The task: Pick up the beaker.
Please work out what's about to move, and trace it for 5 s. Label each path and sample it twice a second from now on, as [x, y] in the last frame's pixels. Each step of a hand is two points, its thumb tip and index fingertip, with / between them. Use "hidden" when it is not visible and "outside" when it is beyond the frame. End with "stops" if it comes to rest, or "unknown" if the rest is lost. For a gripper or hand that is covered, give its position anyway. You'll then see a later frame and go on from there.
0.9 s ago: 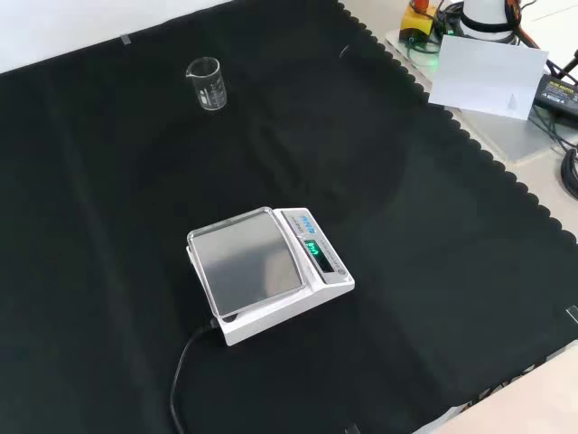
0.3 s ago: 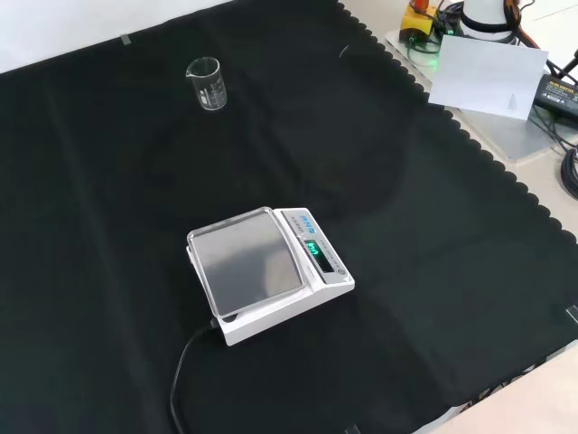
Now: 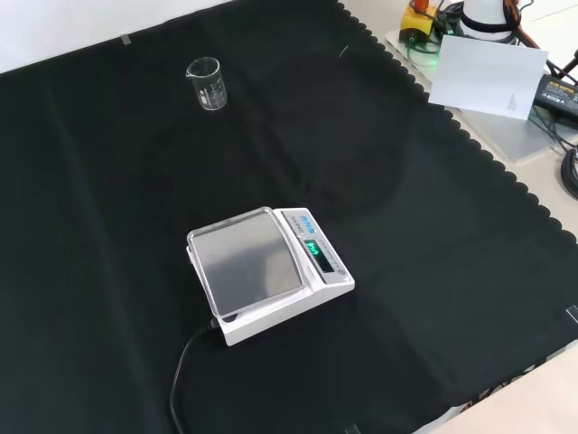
white robot hand: outside outside outside outside outside [183, 0]/[241, 16] [181, 19]/[238, 35] [177, 43]/[235, 59] [173, 65]/[231, 81] [173, 75]/[229, 89] [188, 84]/[226, 95]

